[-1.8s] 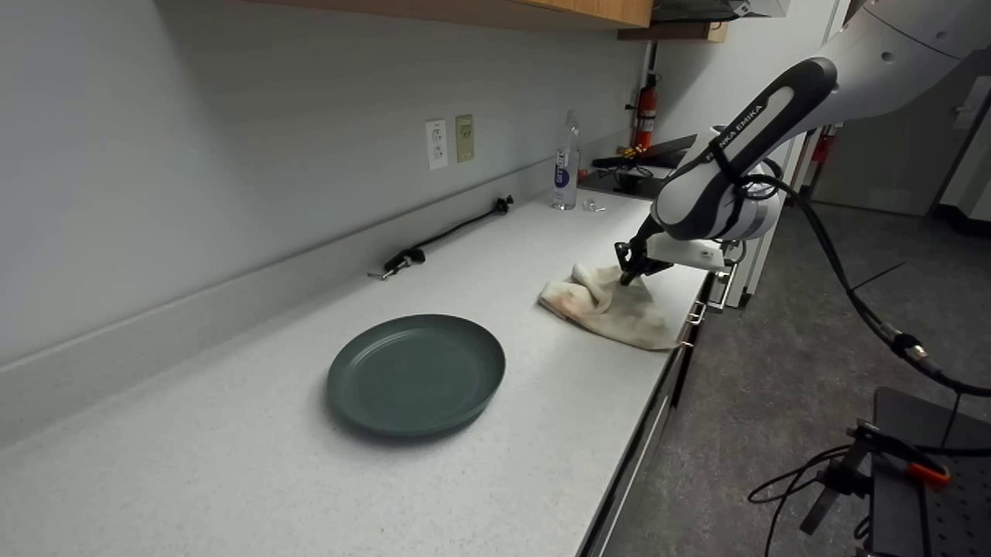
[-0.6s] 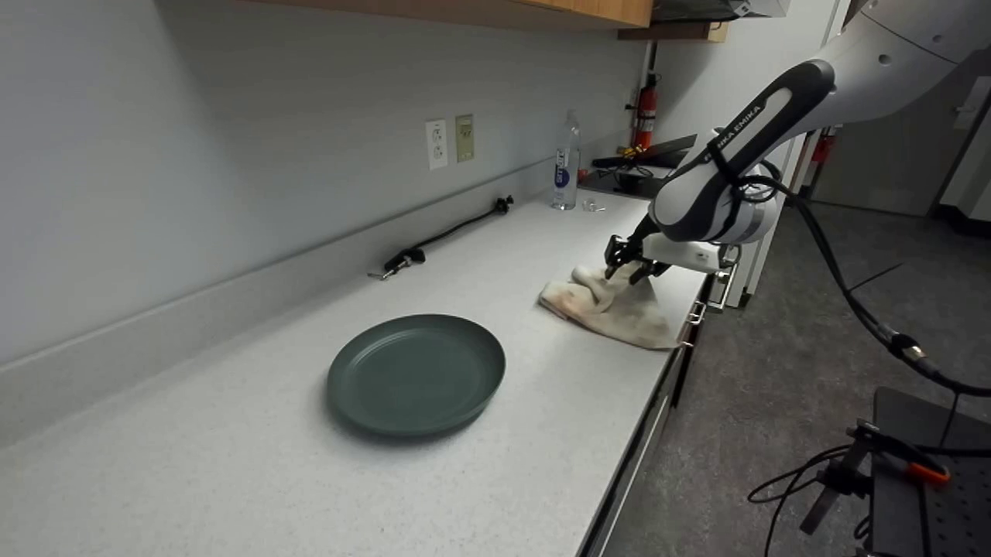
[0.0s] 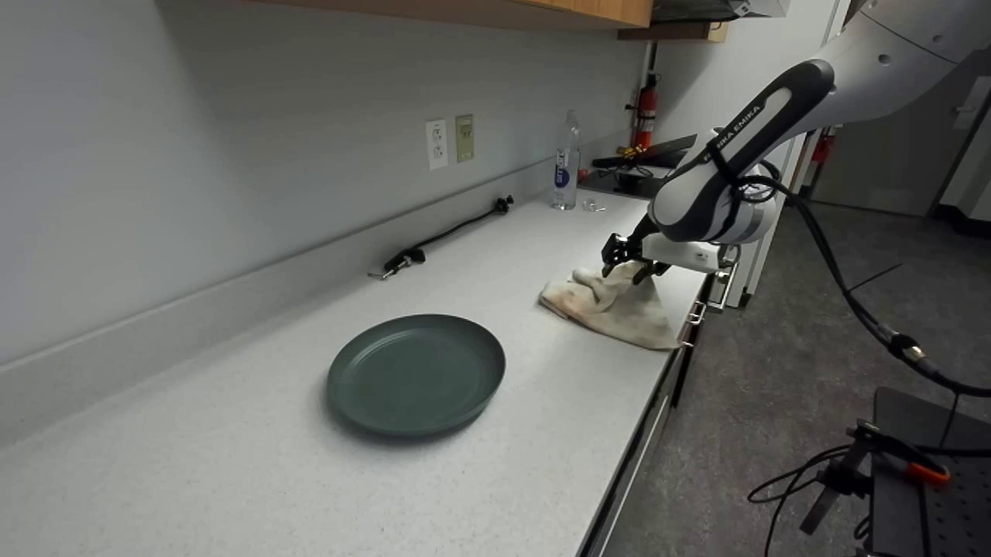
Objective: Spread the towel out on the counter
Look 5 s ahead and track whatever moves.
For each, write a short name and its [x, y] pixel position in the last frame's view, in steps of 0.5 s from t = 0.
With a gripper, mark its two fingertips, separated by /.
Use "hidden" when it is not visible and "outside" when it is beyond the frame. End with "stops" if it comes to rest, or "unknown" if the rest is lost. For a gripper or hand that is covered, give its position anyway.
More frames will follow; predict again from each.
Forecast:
gripper: [634, 282]/[605, 275] [634, 282]/[605, 275] [641, 271]/[605, 262] [635, 246]/[600, 237] [599, 246]/[573, 242] [584, 247]/[578, 247] [570, 247]/[570, 247] [586, 268]/[586, 268] [575, 270]/[574, 270] [577, 275]/[577, 276] [574, 281]/[574, 281]

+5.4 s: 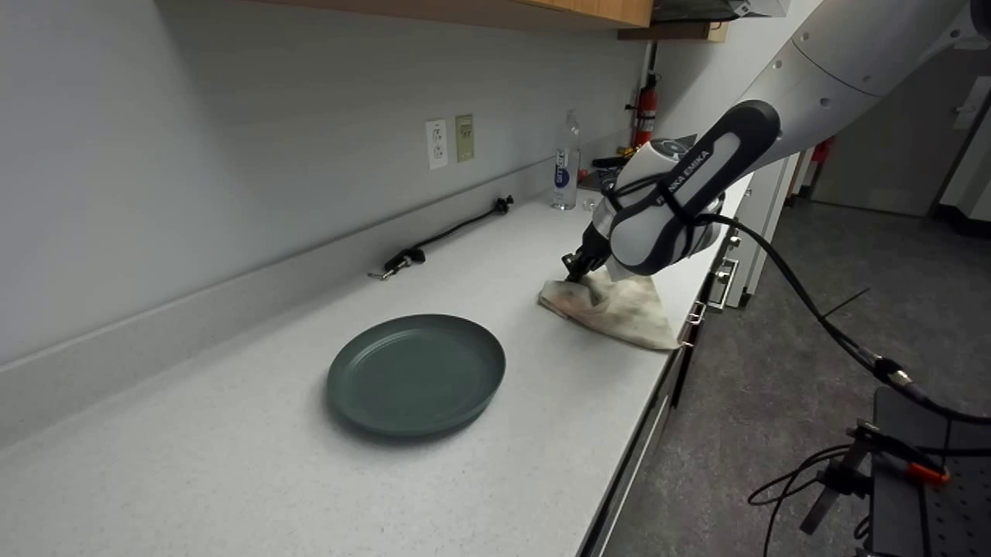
stained white towel: [613, 305] [606, 305] [588, 306] stops
gripper: [571, 281]/[571, 281] [551, 287]/[551, 287] [530, 298]/[530, 298] [531, 298]/[531, 299] [542, 284]/[542, 284] [558, 259]/[557, 259] [557, 253]/[557, 253] [547, 265]/[547, 265] [563, 279]/[563, 279] [551, 275]/[551, 275] [548, 291]/[548, 291]

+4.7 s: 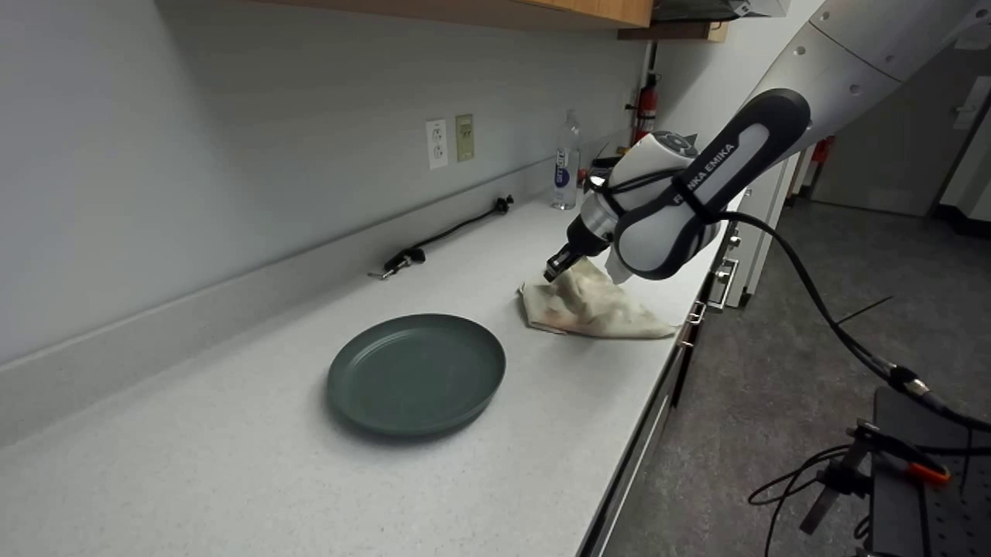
stained white towel: [587, 303] [586, 303] [576, 302] [570, 299] stops
gripper: [548, 279]/[548, 279] [546, 291]/[545, 291] [529, 287]/[529, 287] [514, 281]/[513, 281] [514, 269]/[514, 269] [546, 255]/[546, 255] [593, 240]/[593, 240] [610, 263]/[610, 264] [606, 262]/[605, 262] [625, 239]/[623, 241] [638, 228]/[629, 233]

